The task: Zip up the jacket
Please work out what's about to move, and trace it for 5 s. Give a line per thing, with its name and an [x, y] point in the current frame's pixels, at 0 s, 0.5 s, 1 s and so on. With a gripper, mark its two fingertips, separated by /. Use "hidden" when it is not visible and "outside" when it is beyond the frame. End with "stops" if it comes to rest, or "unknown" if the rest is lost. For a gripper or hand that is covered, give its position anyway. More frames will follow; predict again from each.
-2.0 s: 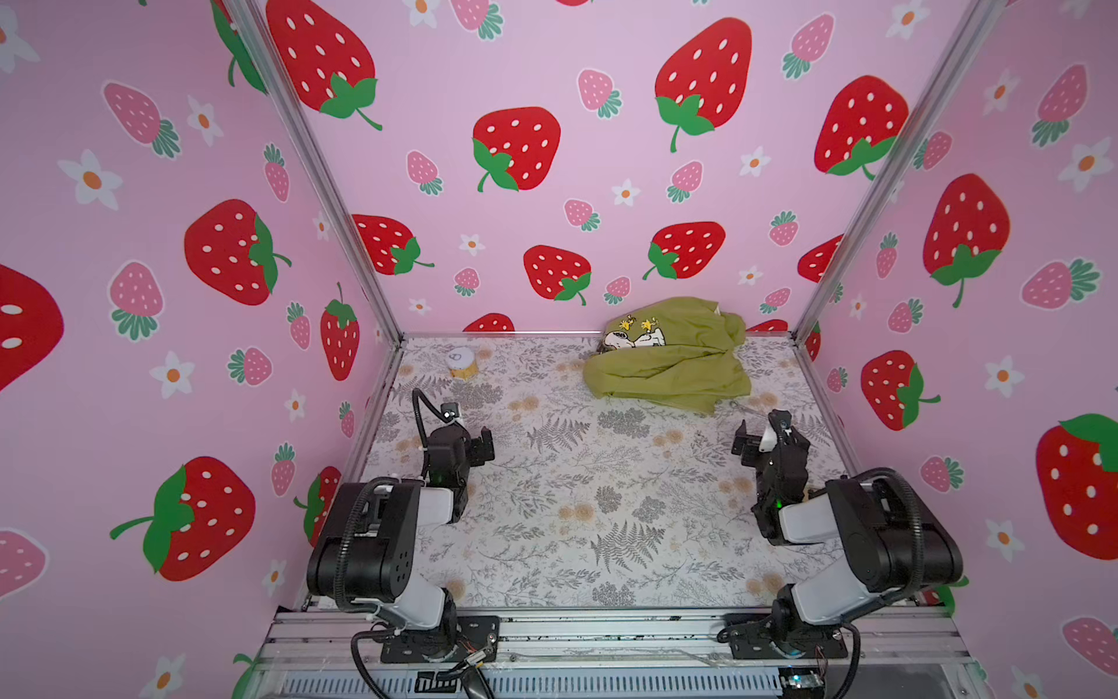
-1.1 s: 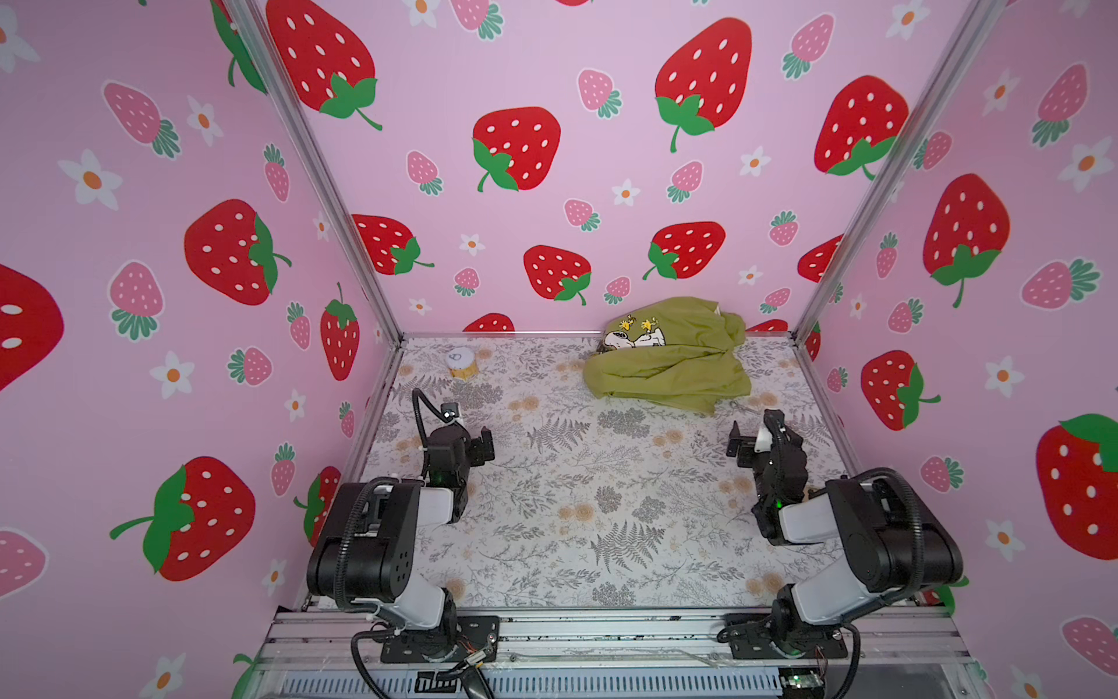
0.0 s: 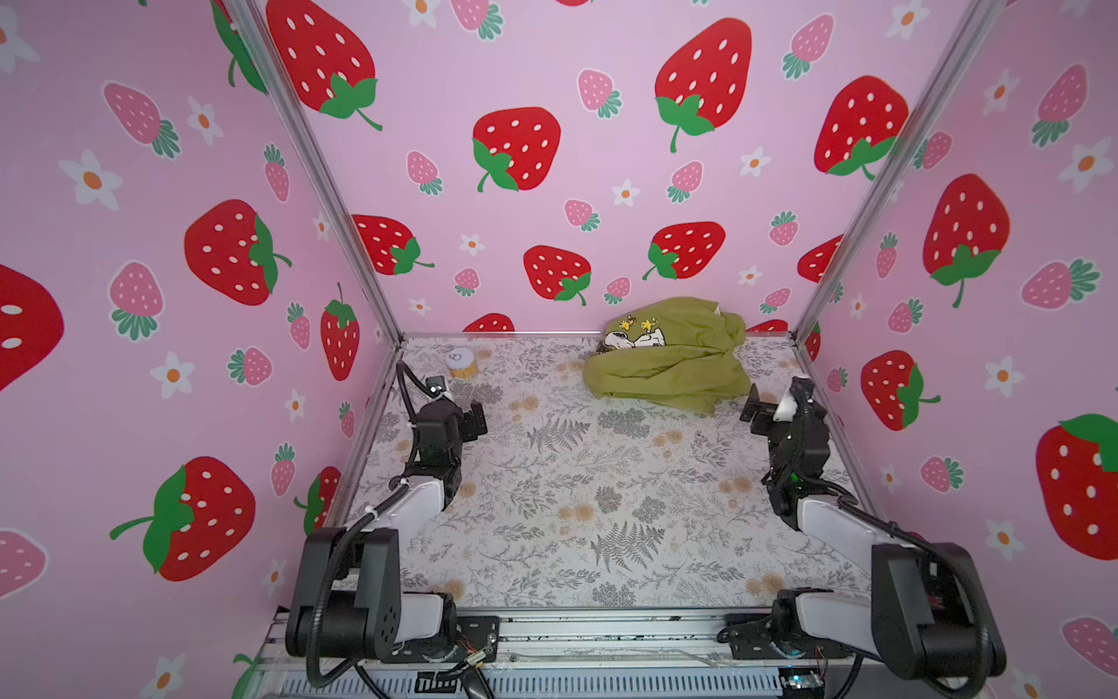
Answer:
green jacket: [674, 358] [674, 358] [674, 358] [673, 358] [643, 360] [556, 390] [565, 431] [566, 430] [566, 428] [567, 427] [574, 423]
robot's left gripper: [431, 409]/[474, 402] [451, 373]/[486, 355] [514, 464]/[542, 443] [507, 462]/[533, 441] [499, 448]/[522, 424] [499, 417]/[522, 394] [510, 464]/[544, 447] [510, 538]/[553, 531] [528, 506]/[570, 522] [543, 501]/[544, 501] [542, 438]/[542, 438]
robot's right gripper: [756, 385]/[801, 394] [716, 327]/[744, 334] [587, 378]/[622, 372] [604, 381]/[614, 378] [582, 339]/[583, 338] [625, 322]/[626, 321] [644, 419]/[673, 418] [655, 418]/[694, 418] [659, 425]/[700, 426] [663, 422]/[701, 426] [678, 399]/[720, 405]

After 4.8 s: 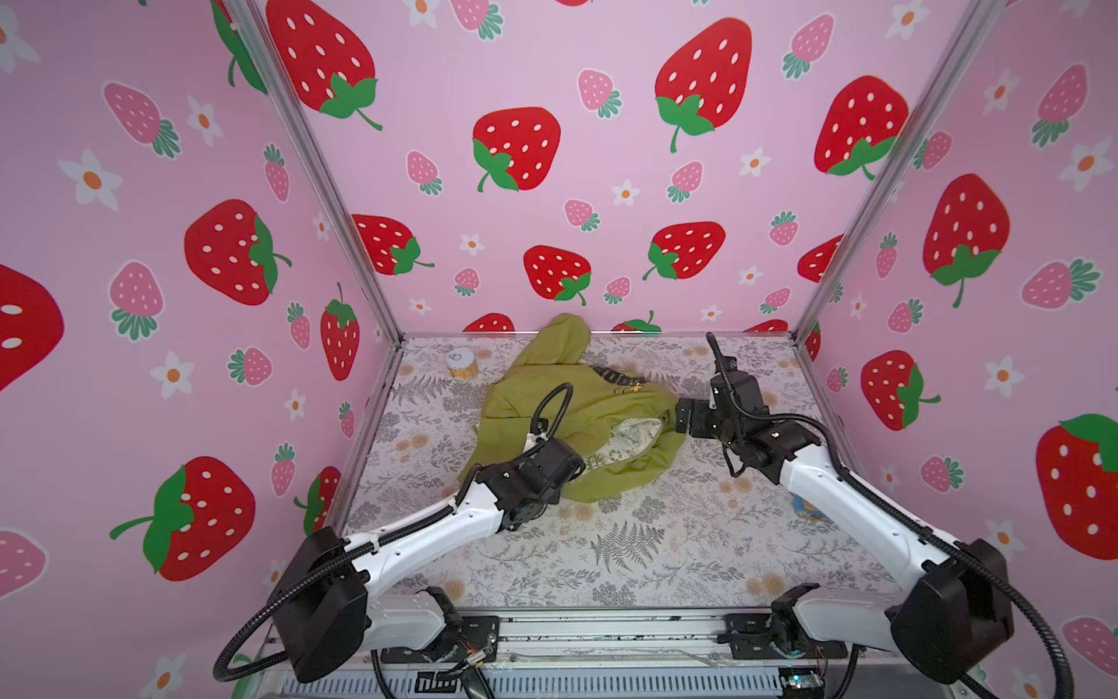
green jacket: [570, 425] [580, 421] [585, 416] [585, 400] [583, 400] [582, 398] [596, 386] [610, 373] [621, 380] [619, 450] [624, 455]
robot's left gripper: [536, 472]/[537, 472] [555, 382]/[556, 382] [572, 324]/[573, 324] [579, 290]/[579, 290] [575, 287]/[576, 287] [568, 282]/[569, 282] [542, 273]/[543, 273] [569, 243]/[570, 243] [510, 235]/[510, 235] [563, 300]/[564, 300] [558, 291]/[561, 291]
robot's right gripper: [679, 406]/[721, 412] [656, 396]/[691, 399] [623, 414]/[656, 414] [623, 404]/[658, 403] [642, 454]/[676, 453] [643, 463]/[677, 460] [625, 412]/[633, 412] [693, 363]/[693, 363] [753, 341]/[753, 341] [688, 413]/[688, 413] [670, 385]/[697, 387]

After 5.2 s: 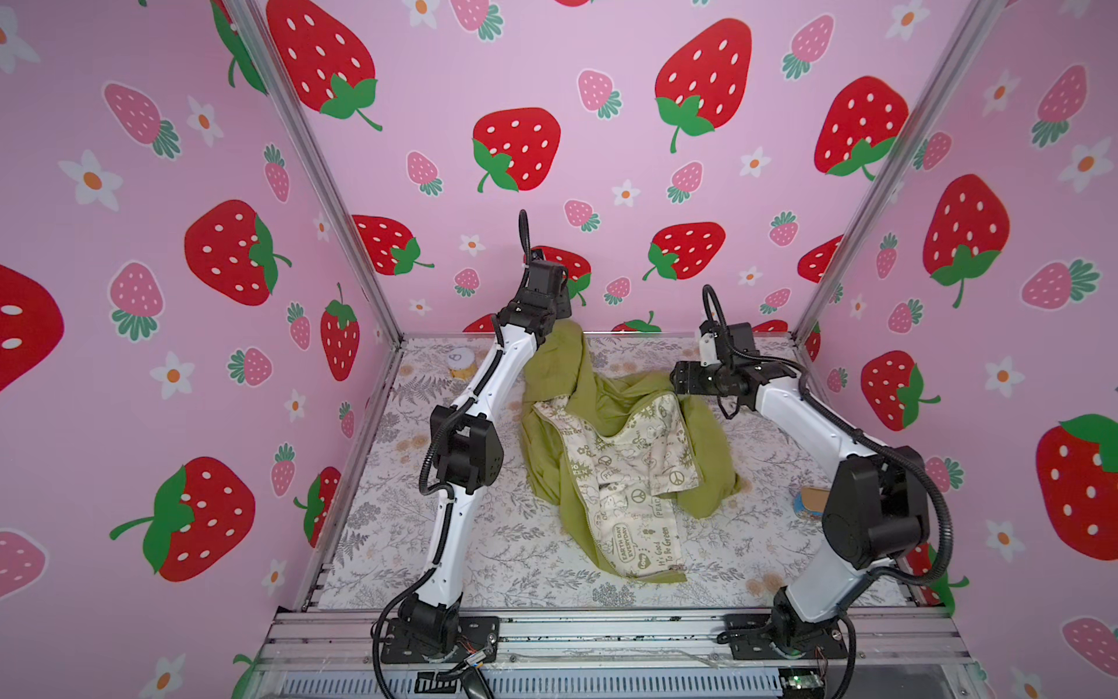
green jacket: [624, 456] [624, 456] [622, 454] [623, 451] [623, 449] [628, 439] stops
robot's left gripper: [538, 297]/[563, 294] [532, 344]/[559, 333] [564, 410]/[582, 398] [567, 413]/[579, 404] [567, 398]/[568, 397] [551, 379]/[552, 379] [550, 330]/[551, 330] [551, 343]/[552, 342] [551, 344]/[552, 344] [552, 342]/[553, 341] [558, 331]/[558, 330]
robot's right gripper: [671, 375]/[701, 378] [689, 419]/[718, 424] [698, 446]/[708, 449] [698, 425]/[721, 430] [710, 430]/[712, 431] [742, 360]/[742, 360] [724, 395]/[754, 401] [685, 446]/[710, 452] [674, 460]/[690, 466] [688, 439]/[689, 439] [690, 441]/[692, 441]

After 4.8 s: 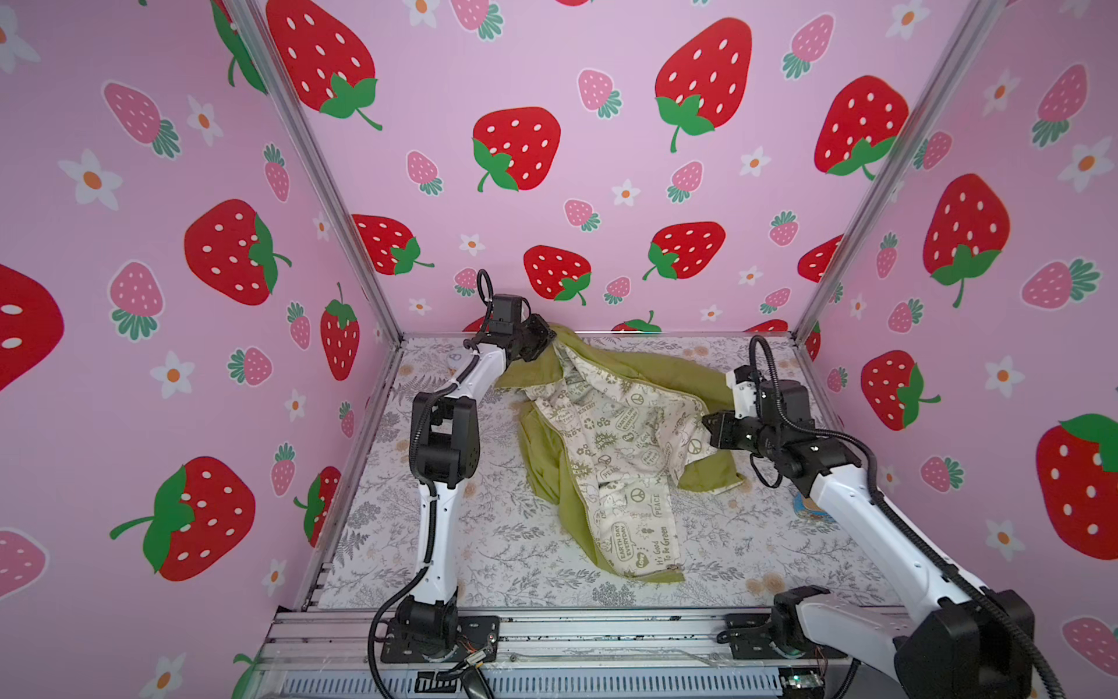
robot's left gripper: [555, 333]/[556, 333] [555, 336]/[555, 335] [538, 338]/[551, 320] [514, 391]/[530, 376] [522, 412]/[534, 401] [528, 399]/[536, 391] [529, 399]/[538, 392] [539, 399]/[540, 399] [538, 388]/[538, 388] [520, 375]/[520, 375] [492, 330]/[493, 330]
robot's right gripper: [702, 421]/[703, 421] [665, 484]/[666, 484] [650, 498]/[678, 494] [618, 510]/[645, 499] [590, 538]/[618, 521] [593, 538]/[619, 523] [592, 538]/[619, 523] [586, 549]/[614, 532] [591, 559]/[617, 541] [595, 563]/[600, 559] [562, 533]/[563, 533]

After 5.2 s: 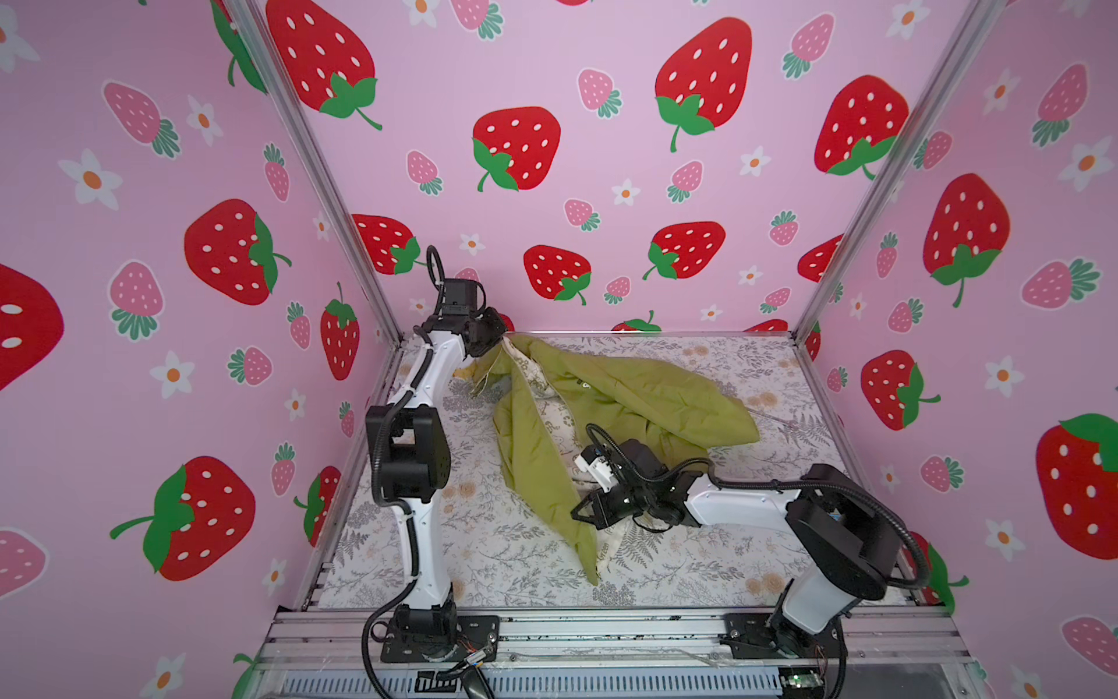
green jacket: [604, 432] [605, 430] [605, 431] [610, 431] [627, 431] [641, 430] stops
robot's left gripper: [503, 332]/[503, 331] [522, 340]/[539, 328] [507, 374]/[530, 359] [524, 456]/[541, 448] [552, 420]/[553, 419] [535, 408]/[556, 402] [531, 510]/[552, 499] [546, 526]/[564, 512] [562, 524]/[573, 515] [573, 511]/[574, 511] [590, 483]/[591, 483]
robot's right gripper: [573, 517]/[573, 517] [584, 481]/[600, 481] [641, 440]/[674, 441] [663, 467]/[685, 468] [685, 491]/[687, 492] [676, 459]/[697, 464] [587, 486]/[606, 487] [572, 488]/[588, 492] [571, 485]/[579, 488] [571, 469]/[591, 475] [619, 450]/[634, 458]

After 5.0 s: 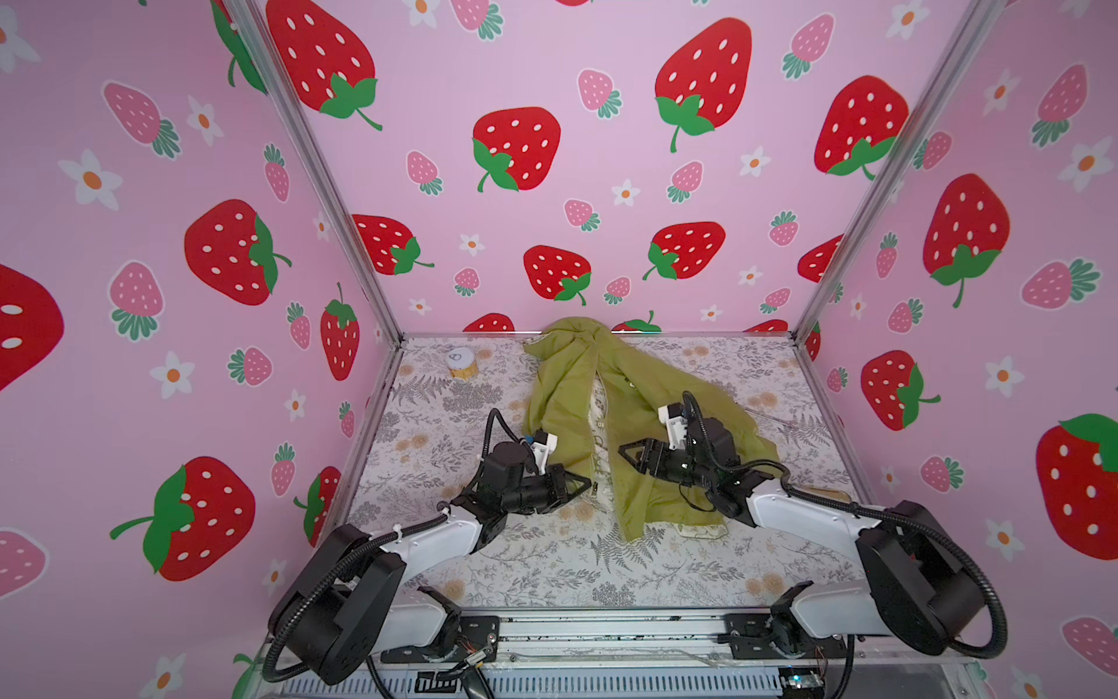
robot's left gripper: [590, 483]/[591, 483] [594, 478]/[594, 477] [594, 478]/[594, 478] [591, 481]/[598, 476] [593, 480]/[596, 478] [594, 480]/[594, 480] [592, 464]/[593, 464] [595, 457]/[595, 457] [584, 475]/[584, 475] stops
robot's right gripper: [619, 450]/[634, 458] [595, 470]/[602, 474] [589, 461]/[593, 465] [586, 461]/[586, 461] [585, 462]/[585, 462] [590, 461]/[596, 466] [660, 430]/[693, 436] [655, 476]/[673, 480] [634, 529]/[646, 538] stops

